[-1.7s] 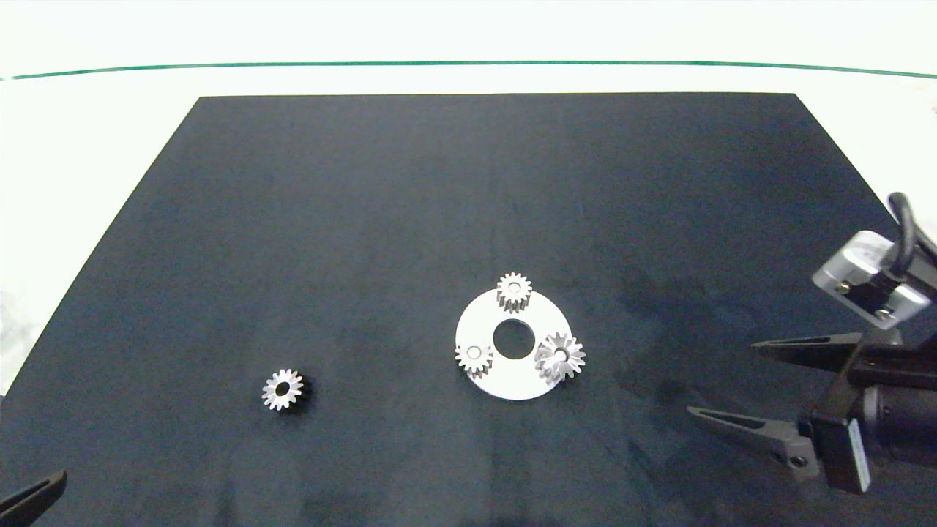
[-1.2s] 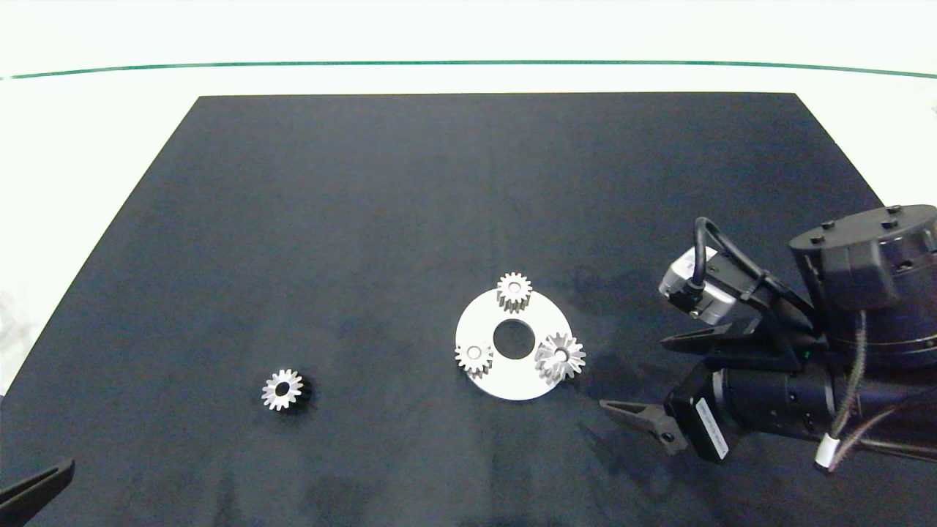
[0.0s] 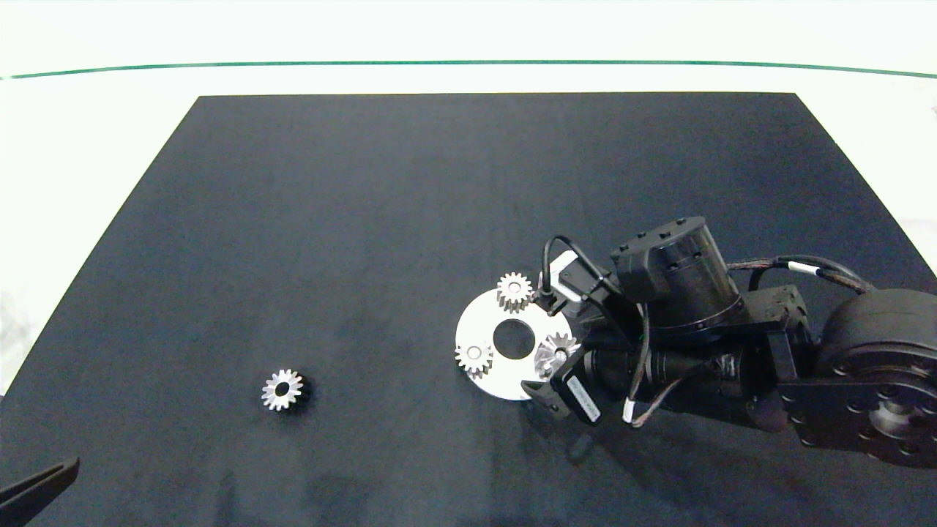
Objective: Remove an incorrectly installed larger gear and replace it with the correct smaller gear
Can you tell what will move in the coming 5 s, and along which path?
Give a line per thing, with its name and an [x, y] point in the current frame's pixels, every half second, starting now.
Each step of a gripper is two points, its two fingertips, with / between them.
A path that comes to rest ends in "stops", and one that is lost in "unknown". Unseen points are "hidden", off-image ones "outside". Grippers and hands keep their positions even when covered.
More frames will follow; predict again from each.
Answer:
large silver gear: [559, 357] [559, 357] [559, 357] [557, 357] [556, 357] [557, 357] [559, 360] [561, 360] [559, 341] [594, 321] [684, 300]
robot's left gripper: outside/[69, 474] outside/[71, 477] outside/[72, 479] outside/[72, 479] outside/[74, 481] outside/[76, 484] outside/[77, 487] stops
robot's right gripper: [528, 379]/[585, 322] [528, 374]/[576, 326] [528, 364]/[567, 326] [529, 362]/[559, 333] [532, 360]/[553, 339] [534, 362]/[554, 343] [537, 364]/[558, 345] [536, 357]/[557, 338] [537, 341]/[558, 322] [574, 318]/[597, 301] [665, 296]/[689, 284]

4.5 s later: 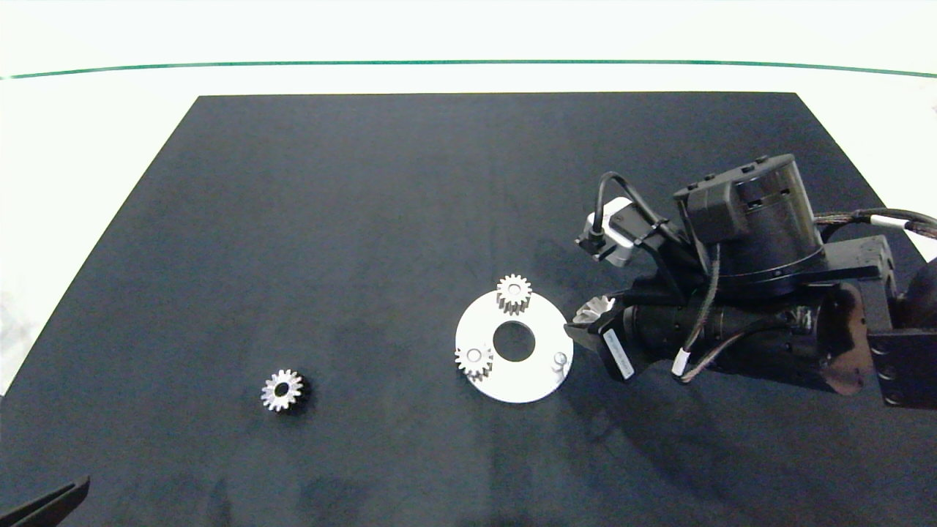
large silver gear: [596, 319] [684, 301] [694, 319] [691, 330] stops
robot's left gripper: outside/[79, 493] outside/[77, 494] outside/[76, 496] outside/[77, 500] outside/[76, 507] [29, 444]/outside [165, 420]/[235, 505] [225, 394]/[292, 461] [244, 378]/[309, 431] [258, 365]/[323, 412] [262, 371]/[322, 415]
robot's right gripper: [580, 317]/[603, 300] [668, 296]/[693, 285] [677, 315]/[701, 304] [651, 332]/[720, 301] [668, 326]/[740, 295] [761, 335]/[851, 301] [900, 363]/outside outside outside outside outside

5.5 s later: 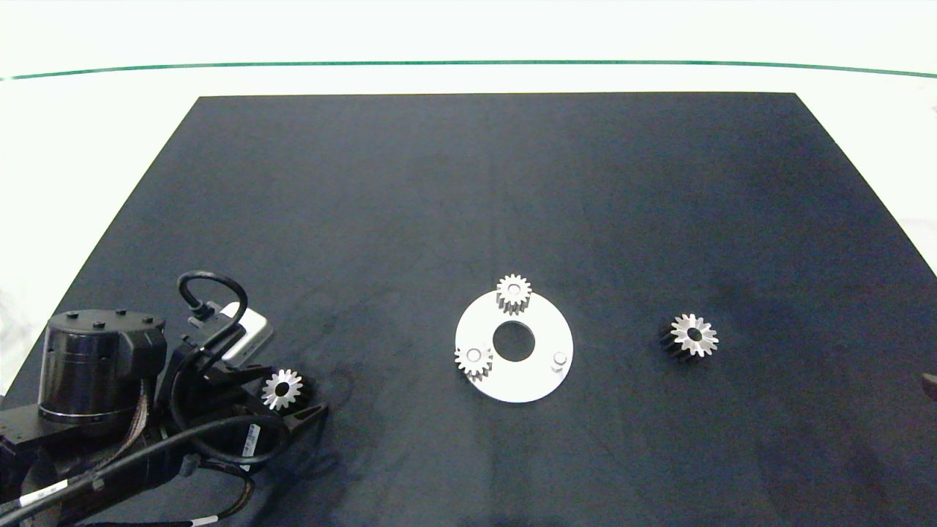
small silver gear: [286, 391] [286, 391] [286, 391] [286, 392] [286, 394] [291, 399] [311, 400] [364, 399] [428, 376] [495, 371] [534, 374]
robot's left gripper: [271, 373]/[320, 409] [275, 378]/[315, 408] [280, 383]/[309, 405] [284, 389]/[304, 404] [290, 396]/[301, 404] [292, 402]/[302, 410] [311, 396]/[321, 407] [368, 399]/[378, 413] [427, 370]/[437, 385] [492, 361]/[503, 376] [519, 372]/[529, 387]
robot's right gripper: outside outside outside outside outside [936, 386]/outside outside outside outside outside outside

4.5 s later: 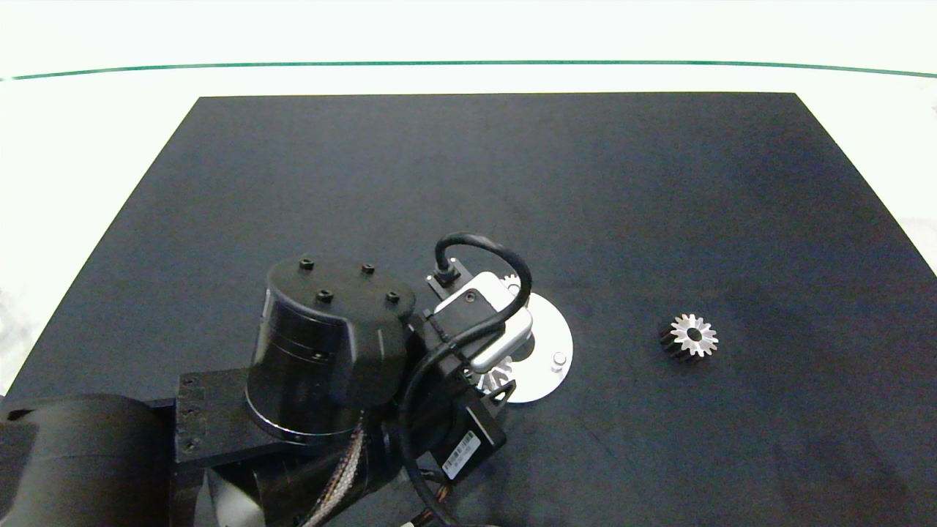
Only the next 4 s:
small silver gear: [492, 370] [531, 374] hidden hidden hidden hidden hidden hidden hidden
robot's left gripper: [488, 361]/[499, 375] [518, 372]/[529, 386] [556, 371]/[566, 386] [574, 360]/[585, 374] [580, 364]/[590, 378] [571, 357]/[581, 370] [558, 353]/[567, 365] [535, 325]/[590, 401] [528, 327]/[584, 404]

